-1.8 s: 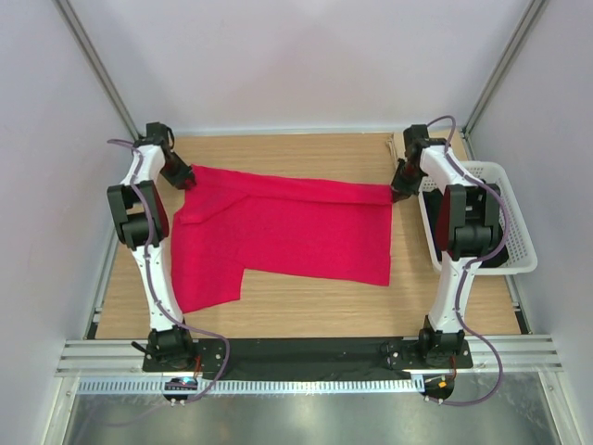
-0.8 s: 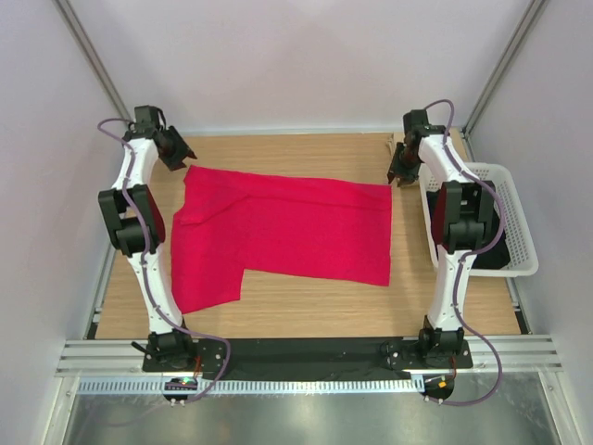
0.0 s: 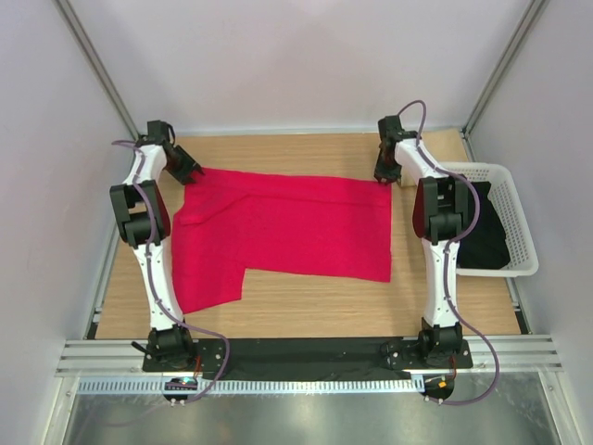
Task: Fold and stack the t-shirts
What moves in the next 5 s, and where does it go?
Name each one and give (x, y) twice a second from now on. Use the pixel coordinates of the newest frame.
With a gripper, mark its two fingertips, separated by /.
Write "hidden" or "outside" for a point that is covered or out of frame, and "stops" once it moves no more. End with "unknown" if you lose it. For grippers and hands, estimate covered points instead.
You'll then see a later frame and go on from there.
robot's left gripper: (196, 182)/(202, 175) (182, 185)/(196, 173) (183, 206)/(194, 203) (194, 221)/(207, 220) (183, 248)/(198, 238) (165, 265)/(172, 255) (171, 276)/(177, 267) (172, 286)/(179, 276) (176, 278)/(177, 277) (177, 273)/(177, 273) (174, 268)/(174, 268)
robot's right gripper: (382, 182)/(387, 183) (374, 172)/(386, 174) (353, 176)/(369, 178) (342, 217)/(358, 218) (354, 243)/(371, 243) (380, 254)/(396, 259) (381, 254)/(397, 259) (384, 254)/(400, 259) (385, 262)/(399, 268) (386, 269)/(394, 273) (388, 270)/(388, 270)

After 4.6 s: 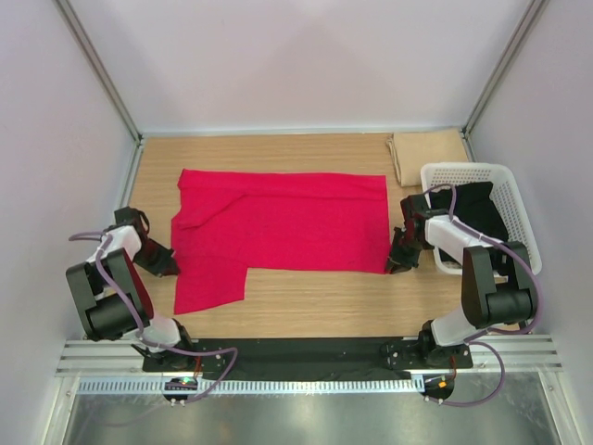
red t-shirt: (270, 228) (270, 225) (276, 214) (280, 205) (280, 203) stops
robot's left gripper: (177, 272)/(177, 272) (172, 264)/(172, 264) (167, 222)/(167, 222) (176, 195)/(176, 195) (181, 182)/(181, 182) (183, 181)/(183, 181) (185, 183)/(185, 183) (179, 178)/(187, 168) (187, 202)/(197, 193) (199, 221)/(207, 213) (201, 222)/(207, 217)
robot's right gripper: (387, 270)/(390, 272) (389, 266)/(389, 266) (389, 234)/(389, 234) (388, 217)/(388, 217) (385, 206)/(385, 206) (385, 204)/(385, 204) (384, 203)/(384, 203) (381, 186)/(389, 190) (342, 186)/(354, 188) (339, 203)/(350, 205) (341, 206)/(353, 208)

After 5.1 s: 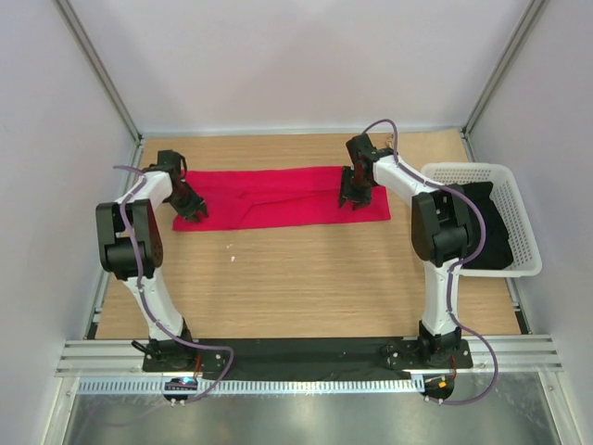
red t-shirt: (280, 198) (280, 198) (280, 198) (280, 198) (280, 200) (279, 216) (275, 223) (278, 225) (281, 232) (274, 240) (270, 237)
robot's left gripper: (201, 220)/(206, 216) (207, 201)/(207, 201) (207, 168)/(217, 160) (200, 198)/(208, 192) (202, 226)/(211, 219) (194, 220)/(206, 216) (192, 200)/(205, 195) (222, 211)/(234, 203) (219, 216)/(233, 211) (208, 226)/(226, 222) (230, 164)/(244, 160)
robot's right gripper: (341, 206)/(352, 208) (341, 206)/(353, 208) (345, 210)/(357, 212) (352, 205)/(364, 207) (368, 206)/(380, 208) (361, 250)/(375, 252) (313, 273)/(328, 270) (342, 238)/(358, 238) (343, 273)/(360, 271) (326, 273)/(343, 269) (344, 239)/(362, 238)

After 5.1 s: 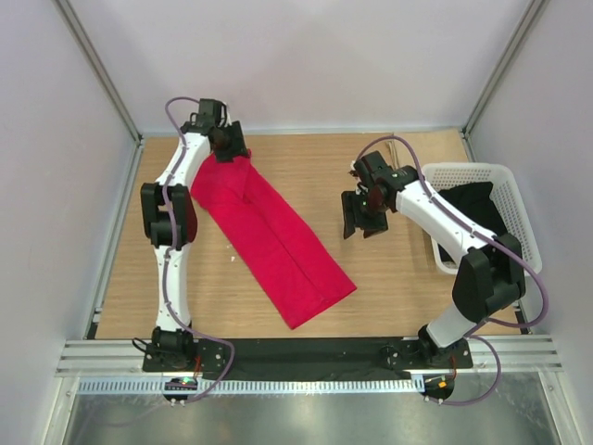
robot's left gripper: (235, 161)/(249, 156) (238, 157)/(253, 154) (245, 159)/(255, 157) (248, 159)/(252, 158) (241, 157)/(242, 157) (226, 163)/(227, 162) (219, 173)/(226, 168) (225, 184)/(231, 178) (227, 187)/(232, 181) (229, 181)/(231, 180) (232, 189)/(232, 189)
robot's right gripper: (346, 236)/(364, 236) (358, 241)/(377, 241) (358, 241)/(377, 241) (357, 243)/(376, 243) stops

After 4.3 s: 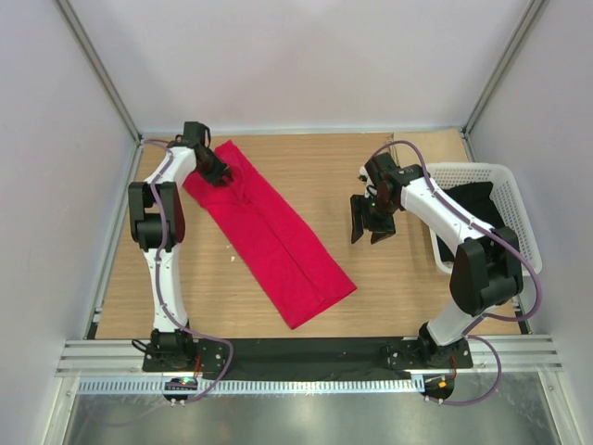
robot's left gripper: (229, 183)/(232, 180) (231, 185)/(231, 185) (230, 193)/(230, 193) (226, 179)/(227, 178) (226, 189)/(227, 189) (222, 189)/(229, 184) (225, 175)/(225, 174) (228, 188)/(233, 184) (227, 176)/(227, 176) (226, 178)/(226, 178) (225, 173)/(225, 173)

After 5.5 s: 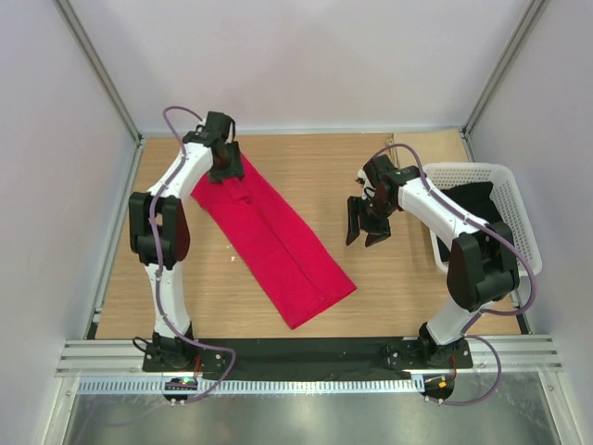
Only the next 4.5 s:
robot's left gripper: (223, 183)/(239, 179) (194, 157)/(201, 151) (213, 154)/(218, 150) (224, 156)/(230, 152) (220, 144)/(223, 143) (218, 142)/(221, 141) (233, 167)/(233, 167) (229, 164)/(235, 156) (243, 188)/(253, 182) (251, 252)/(263, 247)
robot's right gripper: (348, 243)/(366, 245) (349, 244)/(366, 246) (349, 248)/(366, 249) (349, 249)/(366, 251) (349, 249)/(366, 251) (349, 249)/(366, 251) (349, 251)/(366, 253) (338, 251)/(355, 252) (326, 264)/(343, 261) (336, 276)/(352, 272)

